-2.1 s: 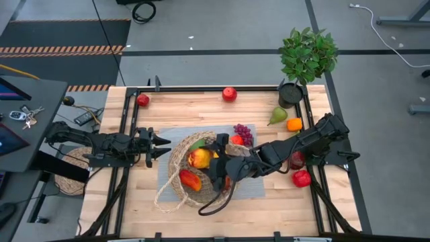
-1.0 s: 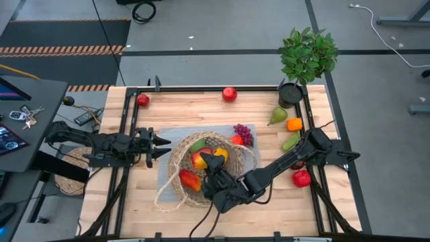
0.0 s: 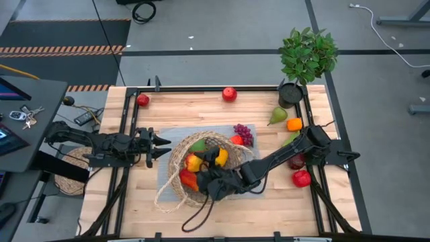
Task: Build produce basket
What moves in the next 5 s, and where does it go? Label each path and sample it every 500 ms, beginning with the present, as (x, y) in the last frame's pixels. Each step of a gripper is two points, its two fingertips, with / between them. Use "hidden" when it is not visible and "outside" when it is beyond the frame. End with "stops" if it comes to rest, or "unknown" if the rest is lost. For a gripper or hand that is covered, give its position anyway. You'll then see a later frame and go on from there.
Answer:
yellow-red apple: (195, 162) (196, 164) (198, 164) (198, 162) (192, 162) (186, 161) (183, 161) stops
robot's right gripper: (193, 168)/(195, 152) (195, 169)/(199, 151) (194, 175)/(199, 160) (202, 173)/(207, 157) (208, 183)/(211, 166) (206, 176)/(210, 157) (214, 151)/(218, 132) (238, 128)/(246, 112) (253, 131)/(262, 116) (267, 134)/(276, 121) (270, 141)/(280, 129)

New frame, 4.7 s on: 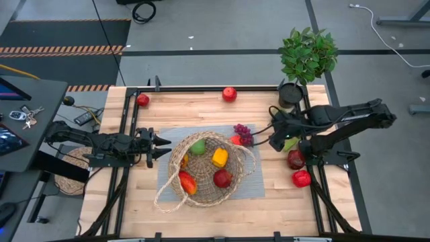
robot's right gripper: (270, 137)/(279, 125) (269, 146)/(278, 134) (273, 157)/(282, 144) (273, 165)/(284, 151) (274, 174)/(284, 159) (276, 179)/(286, 164) (279, 175)/(291, 161) (285, 159)/(298, 148) (285, 159)/(299, 150) (289, 165)/(303, 156) (287, 168)/(301, 159)

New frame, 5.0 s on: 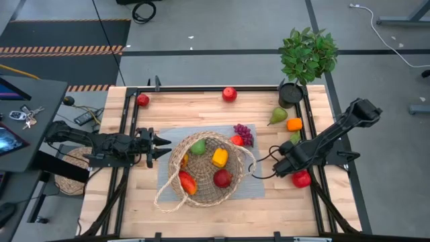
dark red apple: hidden (275, 160) (271, 160) hidden hidden hidden (256, 138) (241, 123) (229, 134) (216, 174) (203, 182)
robot's right gripper: (287, 168)/(301, 159) (272, 169)/(284, 160) (269, 162)/(282, 152) (265, 166)/(276, 155) (264, 166)/(274, 155) (260, 163)/(270, 151) (255, 143)/(266, 130) (238, 135)/(247, 120) (229, 133)/(237, 115) (209, 148)/(216, 128) (206, 163)/(210, 145)

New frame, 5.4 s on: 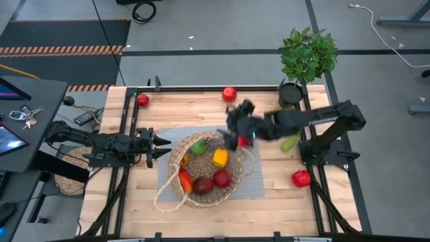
bright red apple: (229, 94) (229, 94) (229, 94) (229, 94) (229, 95) (228, 95) (226, 93) (218, 86) (211, 97) (205, 114) (204, 128)
robot's right gripper: (217, 129)/(226, 112) (222, 97)/(229, 83) (230, 89)/(237, 75) (224, 94)/(232, 82) (224, 99)/(233, 89) (225, 101)/(233, 91) (223, 98)/(230, 88) (215, 93)/(222, 79) (207, 106)/(213, 89) (204, 124)/(209, 105) (203, 143)/(204, 123)

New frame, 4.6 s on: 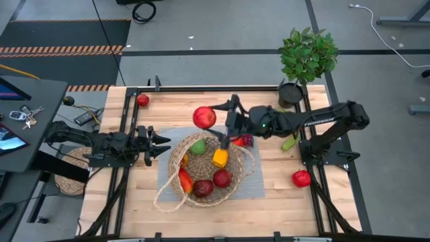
bright red apple: (204, 118) (205, 131) (205, 145) (202, 156) (196, 159) (195, 159) (195, 160) (199, 165) (208, 162) (203, 163) (195, 166)
robot's right gripper: (203, 128)/(208, 108) (204, 146)/(203, 127) (209, 156)/(205, 141) (206, 164)/(200, 152) (200, 169)/(196, 156) (195, 167)/(198, 146) (194, 167)/(197, 152) (198, 175)/(202, 158) (208, 172)/(211, 154) (207, 174)/(208, 154) (215, 146)/(220, 126)

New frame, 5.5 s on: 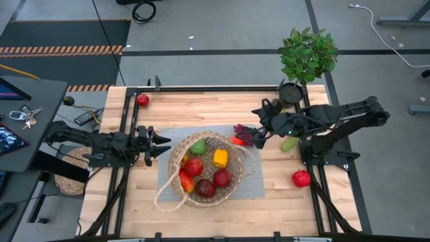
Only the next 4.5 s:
robot's right gripper: (243, 128)/(252, 112) (252, 137)/(262, 124) (253, 146)/(263, 134) (258, 145)/(269, 135) (257, 141)/(265, 130) (261, 145)/(268, 134) (265, 123)/(277, 118) (270, 115)/(283, 111) (272, 115)/(285, 110) (271, 118)/(281, 114)

